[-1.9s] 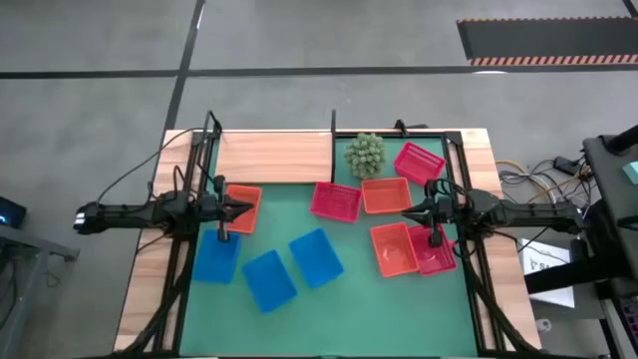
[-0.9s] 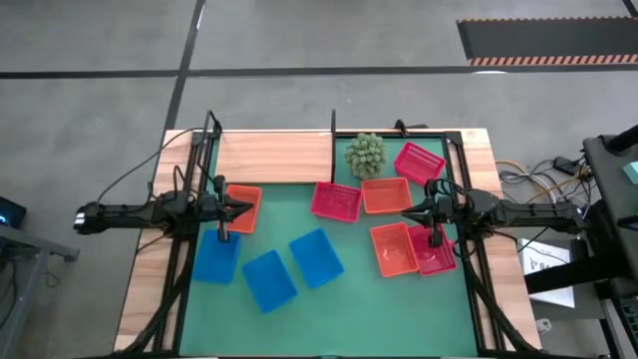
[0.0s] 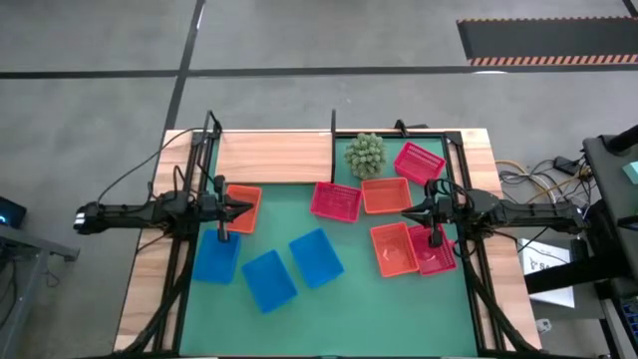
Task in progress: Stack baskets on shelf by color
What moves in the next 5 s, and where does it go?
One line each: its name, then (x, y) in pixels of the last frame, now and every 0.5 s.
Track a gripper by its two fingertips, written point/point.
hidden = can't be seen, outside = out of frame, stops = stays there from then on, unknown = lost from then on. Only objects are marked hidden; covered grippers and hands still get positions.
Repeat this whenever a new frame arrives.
robot's left gripper: (256, 208)/(256, 208) (256, 208)/(256, 208) (253, 203)/(253, 203) (236, 189)/(236, 189) (227, 183)/(227, 183) (226, 183)/(226, 183) (210, 174)/(210, 174) stops
robot's right gripper: (398, 217)/(398, 215) (399, 218)/(398, 217) (399, 212)/(399, 211) (405, 202)/(405, 201) (375, 215)/(375, 213) (346, 241)/(346, 240) (344, 259)/(343, 256) (332, 277)/(327, 265) (334, 279)/(328, 269) (328, 288)/(323, 279) (322, 279)/(322, 279)

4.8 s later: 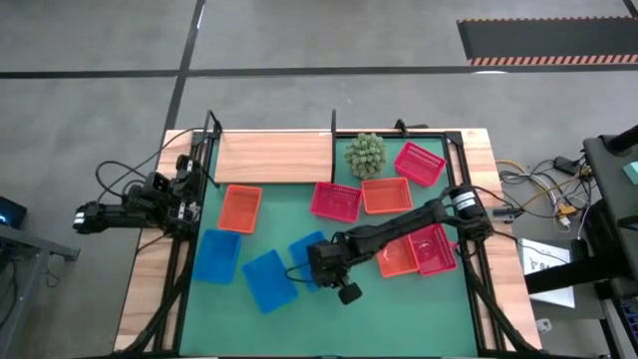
blue plastic basket: (314, 260) (297, 238) (266, 182) (266, 170) (266, 157) (266, 154) (266, 154) (265, 154) (257, 154) (249, 154) (244, 153)
robot's left gripper: (210, 174)/(210, 174) (209, 174)/(209, 174) (208, 174)/(208, 174) (207, 173)/(207, 173) (205, 172)/(205, 172) (205, 172)/(205, 172) (204, 172)/(204, 172) (205, 171)/(205, 171) (201, 162)/(201, 162) stops
robot's right gripper: (324, 285)/(323, 284) (306, 258)/(306, 258) (271, 202)/(271, 202) (270, 171)/(270, 171) (264, 169)/(264, 164) (270, 163)/(270, 156) (292, 155)/(292, 155) (290, 154)/(290, 154) (276, 150)/(276, 150) (267, 143)/(267, 143) (267, 141)/(267, 141)

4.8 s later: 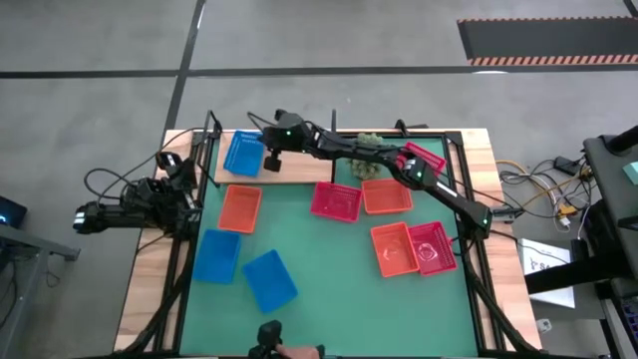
robot's left gripper: (202, 161)/(202, 161) (207, 164)/(207, 164) (226, 167)/(226, 167) (262, 171)/(262, 171) (284, 185)/(284, 185) (276, 162)/(276, 162) (264, 155)/(264, 155) (269, 153)/(269, 153) (307, 217)/(307, 217) (307, 250)/(307, 250) (291, 270)/(291, 270)
robot's right gripper: (259, 137)/(259, 137) (267, 149)/(267, 149) (270, 147)/(270, 147) (297, 161)/(297, 161) (325, 196)/(325, 196) (344, 196)/(344, 196) (352, 199)/(352, 199) (350, 202)/(350, 202) (346, 204)/(346, 204) stops

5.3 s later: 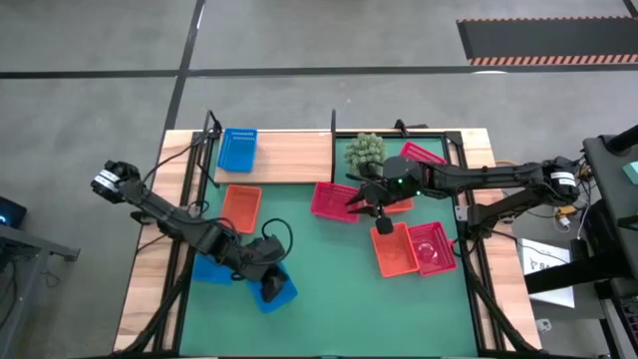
robot's left gripper: (287, 279)/(287, 279) (293, 293)/(293, 293) (297, 313)/(297, 313) (293, 314)/(293, 314) (288, 322)/(288, 322) (280, 318)/(280, 318) (266, 318)/(268, 327) (254, 256)/(254, 269) (247, 223)/(246, 232) (243, 226)/(242, 234) (248, 227)/(247, 235)
robot's right gripper: (347, 212)/(345, 206) (346, 220)/(345, 216) (347, 222)/(346, 218) (346, 222)/(345, 219) (347, 223)/(346, 220) (350, 237)/(348, 233) (354, 246)/(352, 243) (366, 242)/(365, 238) stops

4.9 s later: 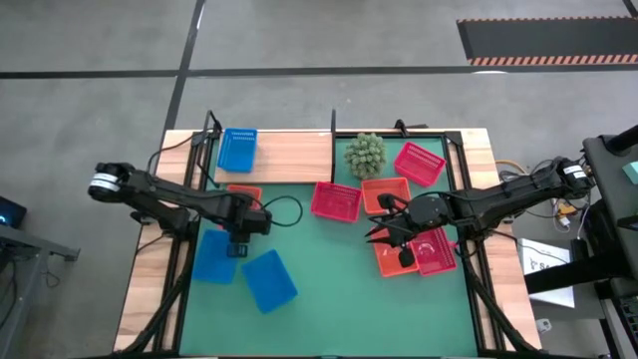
orange plastic basket: (239, 208) (243, 207) (247, 206) (271, 196) (275, 149) stops
robot's left gripper: (247, 227)/(247, 234) (248, 230)/(247, 235) (258, 227)/(258, 227) (278, 220)/(278, 220) (285, 169)/(285, 169) (285, 168)/(285, 168) (286, 168)/(286, 168) (286, 167)/(286, 168) (287, 165)/(287, 172) (311, 209)/(312, 218) (292, 204)/(293, 213)
robot's right gripper: (366, 241)/(365, 238) (366, 239)/(365, 236) (366, 240)/(365, 236) (366, 240)/(365, 236) (367, 240)/(366, 237) (367, 240)/(366, 237) (367, 240)/(366, 237) (368, 241)/(367, 237) (367, 240)/(367, 237) (357, 242)/(356, 239) (332, 222)/(332, 220)

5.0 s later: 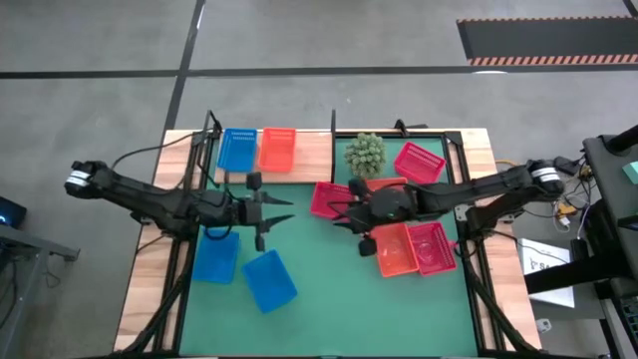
pink plastic basket: (336, 201) (336, 201) (336, 201) (336, 201) (336, 202) (335, 204) (330, 204) (326, 207) (327, 207) (314, 184) (304, 153)
robot's left gripper: (292, 204)/(293, 213) (272, 191)/(274, 200) (258, 181)/(261, 190) (260, 182)/(263, 191) (261, 183)/(264, 192) (261, 183)/(264, 192) (261, 183)/(264, 191) (260, 181)/(263, 190) (260, 181)/(263, 190) (259, 180)/(262, 189) (255, 177)/(259, 186)
robot's right gripper: (332, 222)/(332, 220) (308, 196)/(308, 196) (289, 182)/(289, 182) (332, 207)/(332, 206) (356, 221)/(352, 213) (361, 223)/(357, 216) (338, 224)/(335, 219) (348, 221)/(343, 213) (346, 226)/(344, 222) (325, 221)/(325, 221) (309, 175)/(309, 175)

